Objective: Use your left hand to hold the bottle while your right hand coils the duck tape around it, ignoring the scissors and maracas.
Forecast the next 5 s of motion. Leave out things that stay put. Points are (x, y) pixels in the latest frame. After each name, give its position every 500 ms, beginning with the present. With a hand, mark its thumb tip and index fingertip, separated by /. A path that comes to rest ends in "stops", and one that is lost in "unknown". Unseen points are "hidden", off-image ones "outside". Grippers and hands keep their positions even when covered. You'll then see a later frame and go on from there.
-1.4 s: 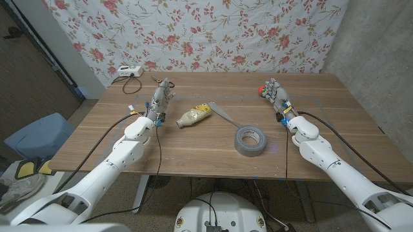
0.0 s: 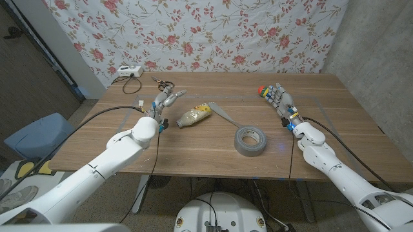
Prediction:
plastic bottle with yellow label: (195, 115) (195, 115) (195, 115) (195, 115) (195, 114) (195, 114) (194, 113) (192, 111) (193, 105) (194, 100) (195, 97)
left robot hand: (186, 91)/(170, 87) (188, 98)/(174, 92) (191, 106)/(178, 97) (194, 113)/(182, 101) (193, 117)/(186, 107) (191, 119)/(188, 110) (191, 119)/(187, 109) (190, 116)/(186, 106) (191, 108)/(187, 101) (191, 105)/(187, 96) (190, 102)/(187, 93)
right robot hand: (265, 95)/(265, 88) (266, 97)/(268, 90) (268, 98)/(270, 91) (270, 99)/(272, 92) (272, 100)/(273, 94) (273, 100)/(274, 94) (273, 101)/(274, 95) (273, 101)/(275, 95) (274, 105)/(276, 97) (275, 110)/(274, 101) (269, 109)/(270, 104)

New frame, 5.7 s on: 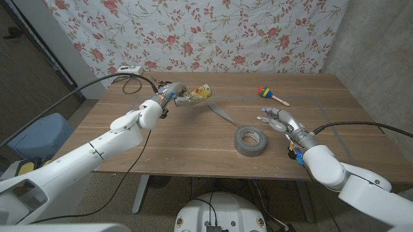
gray duct tape roll: (250, 140) (250, 140) (250, 140) (250, 140) (251, 140) (253, 140) (253, 137) (259, 121) (261, 101) (261, 87) (261, 78)
right robot hand: (257, 118)/(261, 110) (250, 127)/(255, 116) (242, 134)/(247, 124) (240, 141)/(244, 131) (243, 146)/(245, 134) (245, 151)/(247, 136) (246, 149)/(248, 133) (252, 133)/(255, 120) (254, 118)/(256, 105) (254, 106)/(256, 93) (254, 98)/(255, 86)

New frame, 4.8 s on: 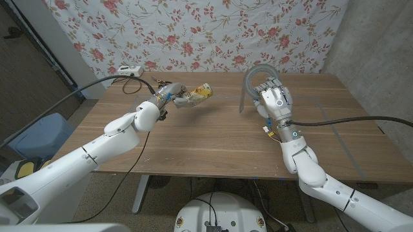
plastic bottle with yellow label: (196, 95) (198, 96) (201, 96) (202, 95) (203, 94) (203, 93) stops
gray duct tape roll: (261, 82) (260, 73) (259, 68) (259, 67) (258, 70) (252, 94) (252, 114) (257, 121) (262, 121) (259, 114) (255, 97)
left robot hand: (188, 101)/(187, 91) (191, 101)/(190, 92) (193, 101)/(192, 92) (195, 99)/(193, 91) (196, 98)/(194, 89) (196, 97)/(194, 89) (196, 97)/(195, 88) stops
right robot hand: (254, 101)/(256, 89) (253, 94)/(254, 81) (252, 89)/(253, 75) (252, 88)/(254, 74) (250, 89)/(253, 75) (246, 108)/(247, 93) (248, 126)/(248, 111) (252, 130)/(253, 116) (257, 127)/(259, 114) (256, 114)/(261, 105) (257, 91)/(261, 91)

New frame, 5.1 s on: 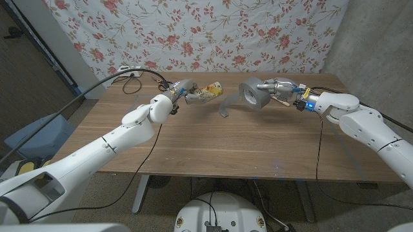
plastic bottle with yellow label: (206, 93) (206, 93) (206, 93) (208, 93) (213, 93) (219, 93) (220, 92) (219, 90) (218, 87) (217, 84) (219, 83)
gray duct tape roll: (254, 93) (255, 78) (257, 63) (256, 50) (250, 44) (243, 37) (241, 36) (241, 37) (242, 40) (247, 45) (256, 43)
left robot hand: (199, 97)/(197, 88) (200, 97)/(198, 88) (200, 97)/(198, 88) (201, 97)/(199, 88) (206, 96)/(205, 87) (211, 96)/(210, 87) (212, 94)/(211, 85) (210, 92)/(210, 84) (209, 90)/(209, 82) (208, 88)/(207, 79) (210, 87)/(209, 78)
right robot hand: (257, 86)/(261, 88) (259, 70)/(262, 75) (261, 55)/(263, 62) (261, 41)/(262, 50) (255, 34)/(257, 45) (249, 27)/(251, 39) (247, 25)/(249, 38) (247, 27)/(249, 39) (249, 30)/(251, 42) (254, 37)/(256, 48) (263, 34)/(265, 46)

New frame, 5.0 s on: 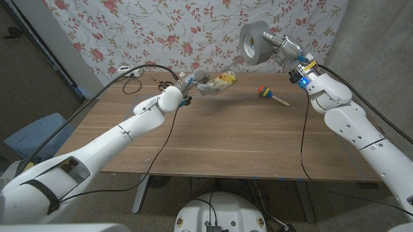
plastic bottle with yellow label: (219, 83) (222, 82) (222, 78) (221, 73) (223, 72) (224, 70) (225, 70) (227, 70) (230, 68) (232, 67) (234, 68)
gray duct tape roll: (256, 43) (261, 37) (261, 48) (263, 64) (261, 76) (258, 78) (255, 80) (252, 81) stops
left robot hand: (210, 87)/(209, 78) (214, 85)/(212, 76) (214, 82)/(212, 73) (215, 78)/(212, 69) (216, 75)/(214, 67) (217, 74)/(215, 66) (218, 73)/(215, 66) (222, 73)/(217, 67) (229, 72)/(220, 67) (232, 68)/(223, 69) (234, 67)/(225, 71)
right robot hand: (263, 34)/(265, 46) (268, 27)/(269, 41) (267, 40)/(270, 50) (268, 58)/(272, 63) (262, 72)/(269, 70) (256, 75)/(264, 71) (250, 78)/(259, 72) (248, 81)/(257, 74) (248, 83)/(256, 77) stops

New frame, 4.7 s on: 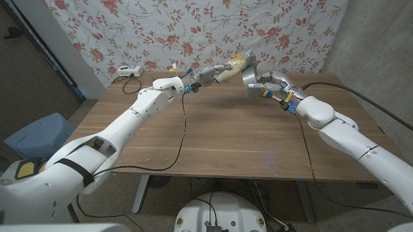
plastic bottle with yellow label: (234, 67) (235, 68) (237, 70) (238, 71) (239, 72) (245, 73) (253, 74) (254, 75) (245, 77) (240, 87) (236, 100)
gray duct tape roll: (251, 81) (251, 81) (250, 80) (255, 74) (259, 69) (262, 67) (265, 66) (266, 66) (261, 68) (254, 75) (249, 86)
left robot hand: (232, 67)/(224, 70) (234, 67)/(226, 72) (236, 67)/(228, 74) (237, 70)/(231, 78) (238, 72)/(233, 80) (236, 71)/(233, 79) (232, 69)/(232, 77) (225, 72)/(216, 73) (216, 77)/(202, 67) (212, 79)/(195, 65) (212, 81)/(196, 64)
right robot hand: (248, 86)/(257, 78) (247, 86)/(256, 78) (246, 86)/(256, 79) (249, 78)/(259, 72) (255, 71)/(264, 65) (259, 69)/(268, 63) (263, 68)/(271, 62) (263, 66)/(271, 61) (256, 71)/(265, 64) (250, 79)/(259, 70) (245, 90)/(252, 80)

